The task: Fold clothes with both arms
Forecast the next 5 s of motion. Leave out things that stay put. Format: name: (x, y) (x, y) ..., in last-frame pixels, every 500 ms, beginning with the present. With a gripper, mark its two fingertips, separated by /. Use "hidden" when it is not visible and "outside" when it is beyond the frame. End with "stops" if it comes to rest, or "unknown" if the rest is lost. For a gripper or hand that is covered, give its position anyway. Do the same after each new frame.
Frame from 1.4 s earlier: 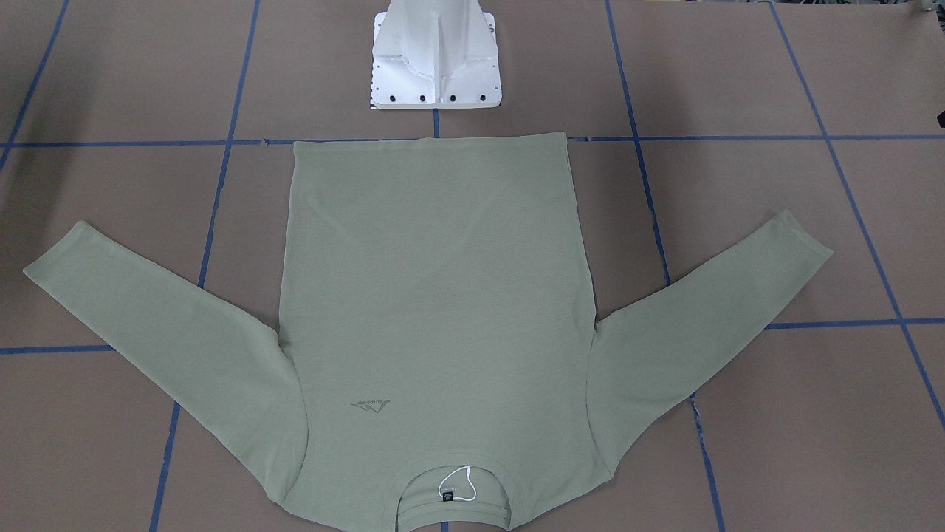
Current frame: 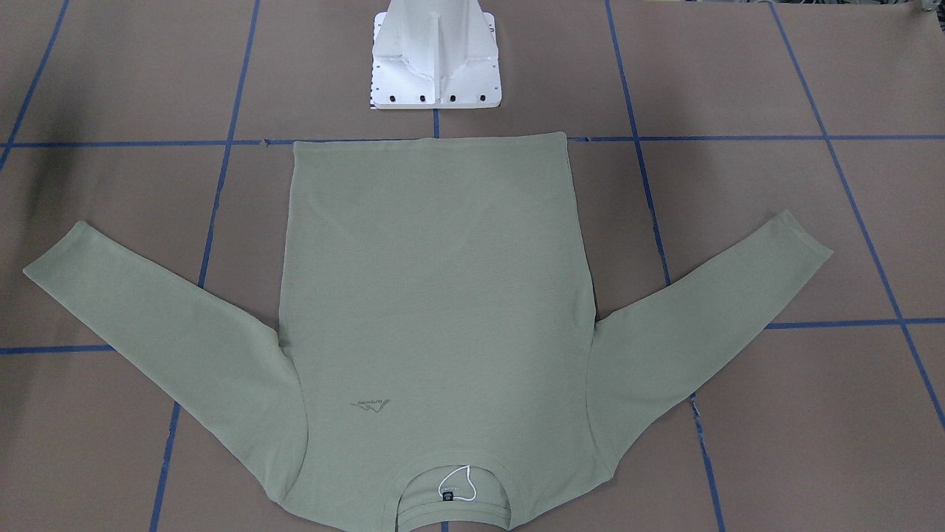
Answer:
green long-sleeve shirt: (437, 340) (437, 340) (437, 340) (437, 340) (437, 340) (437, 340) (439, 340) (440, 340) (450, 339) (461, 338) (473, 337)
robot's right gripper: outside (42, 271)/outside (48, 276)/(5, 280) (55, 274)/(16, 278) (55, 273)/(23, 276) (47, 269)/(46, 269) (59, 255)/(58, 255) (79, 246)/(78, 246) (122, 263)/(120, 263) (272, 295)/(270, 295) (488, 310)/(486, 310)

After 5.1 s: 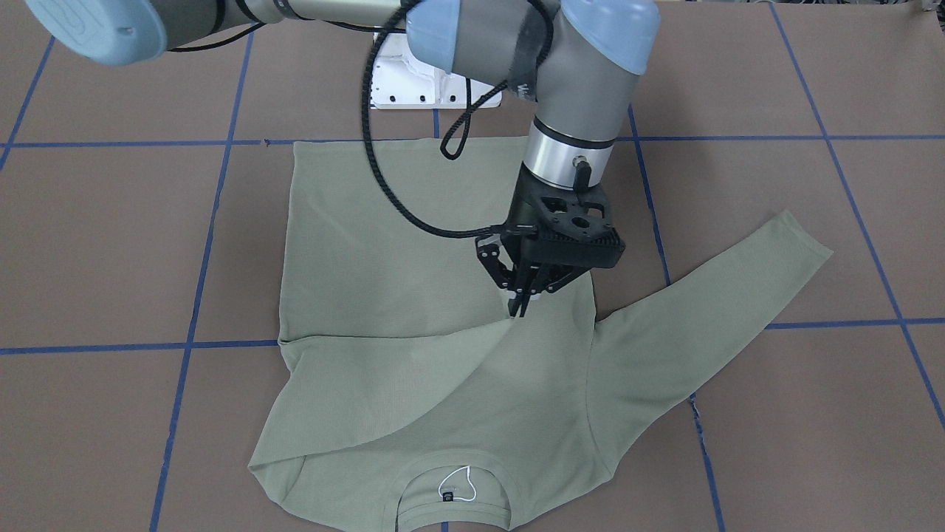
robot's left gripper: outside outside outside outside outside outside/(893, 184) (905, 195)/(851, 185) (860, 210)/(814, 203) (816, 218)/(775, 210) (796, 223)/(766, 215) (792, 221)/(772, 216)
robot's right gripper: (517, 312)/(516, 312) (567, 309)/(566, 309) (592, 326)/(589, 326) (624, 329)/(585, 328) (591, 316)/(520, 313) (420, 342)/(344, 347) (181, 336)/(99, 358) (83, 291)/(2, 315) (77, 286)/outside stops

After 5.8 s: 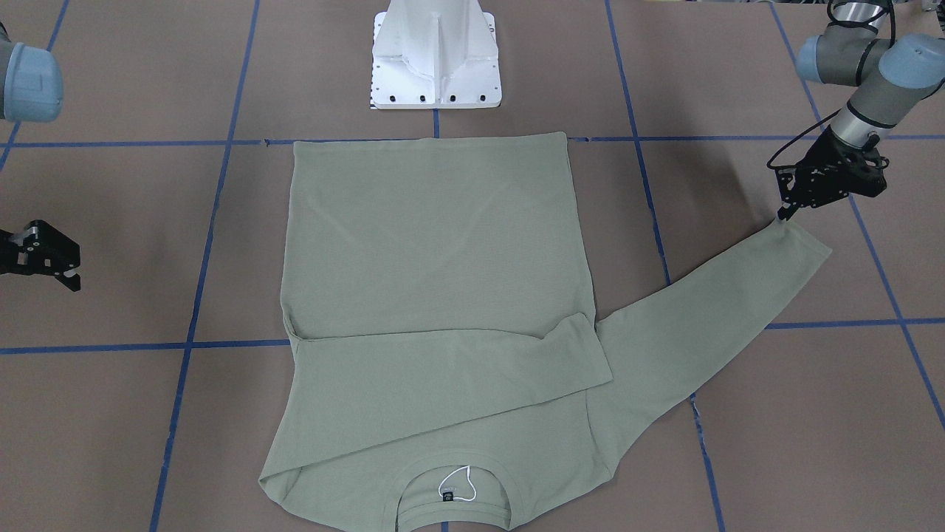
green long-sleeve shirt: (475, 337) (470, 339) (465, 341) (455, 341) (444, 339) stops
robot's left gripper: (780, 219)/(779, 219) (768, 222)/(767, 222) (736, 275)/(736, 275) (642, 306)/(641, 305) (465, 340)/(464, 340) (359, 324)/(358, 324) (325, 299)/(323, 298) (357, 297)/(305, 276) (456, 289)/(398, 269) (573, 268)/(516, 243) (620, 271)/(565, 239)
robot's right gripper: (76, 286)/outside (68, 287)/outside (6, 284)/outside outside outside outside outside outside (100, 284)/(24, 298) (264, 281)/(195, 288) (377, 306)/(317, 310)

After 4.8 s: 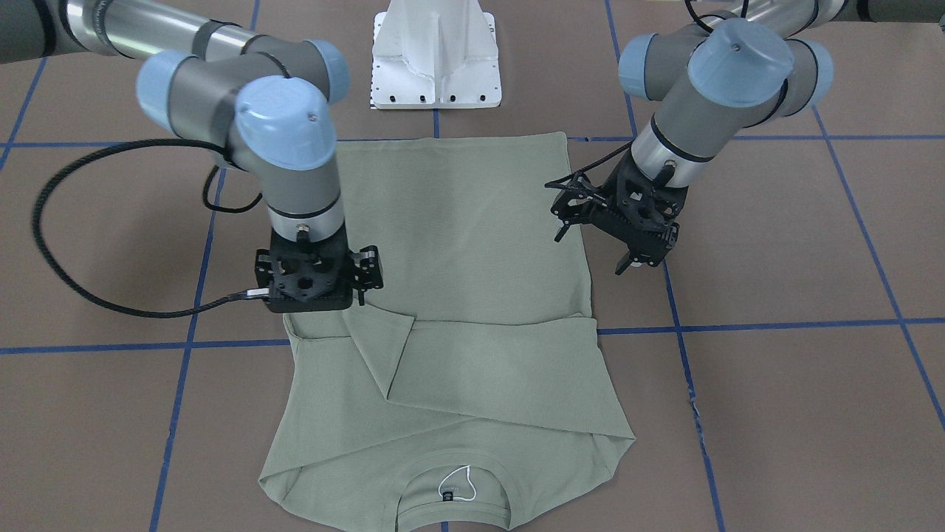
robot's right gripper: (355, 300)/(291, 304) (409, 320)/(359, 324) (423, 323)/(382, 328) (420, 321)/(389, 325) (418, 324)/(391, 327) (417, 323)/(394, 326) (405, 326)/(403, 326) (371, 348)/(370, 348) (318, 365)/(317, 365) (303, 373)/(302, 373) (338, 362)/(300, 369)

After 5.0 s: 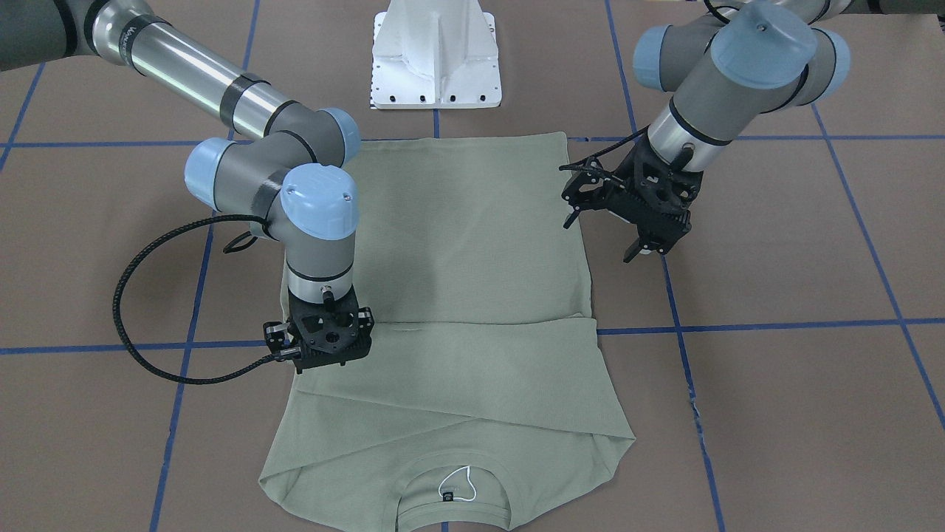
robot's left gripper: (623, 258)/(569, 226) (627, 205)/(572, 182) (607, 153)/(560, 138) (582, 126)/(542, 119) (574, 132)/(541, 129) (570, 134)/(542, 132) (568, 136)/(542, 134) (562, 137)/(539, 135) (558, 139)/(543, 137) (549, 137)/(548, 136) (545, 131)/(544, 131)
robot's right gripper: (337, 363)/(300, 370) (332, 274)/(275, 280) (324, 179)/(275, 182) (313, 140)/(269, 144) (309, 134)/(267, 139) (310, 134)/(268, 139) (310, 134)/(267, 139) (309, 134)/(267, 139) (309, 135)/(267, 140) (309, 137)/(267, 140) (302, 146)/(263, 143)

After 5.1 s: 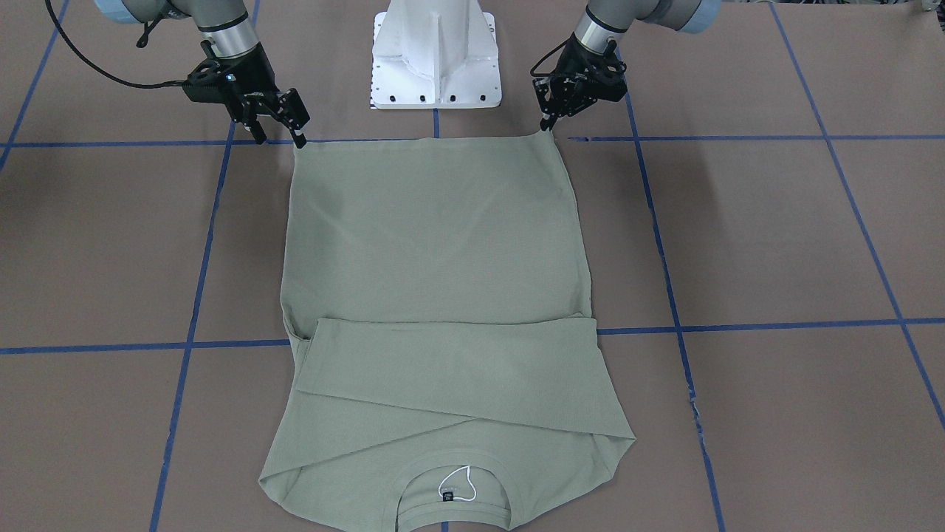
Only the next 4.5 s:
green long-sleeve shirt: (440, 335) (439, 335) (439, 335) (437, 318) (433, 283) (430, 258) (433, 255) (435, 260) (438, 280) (440, 297)
robot's left gripper: (544, 130)/(543, 130) (538, 122)/(537, 122) (538, 122)/(537, 121) (538, 121)/(537, 121) (538, 100)/(536, 100) (550, 2)/(549, 2) (543, 21)/(541, 20) (567, 141)/(566, 141) (591, 232)/(589, 232) (590, 309)/(588, 309)
robot's right gripper: (303, 149)/(266, 145) (316, 153)/(288, 150) (314, 154)/(291, 151) (304, 153)/(303, 153) (299, 129)/(298, 128) (283, 33)/(282, 33) (296, 41)/(295, 41) (309, 145)/(308, 144) (314, 263)/(313, 263) (307, 345)/(306, 345)

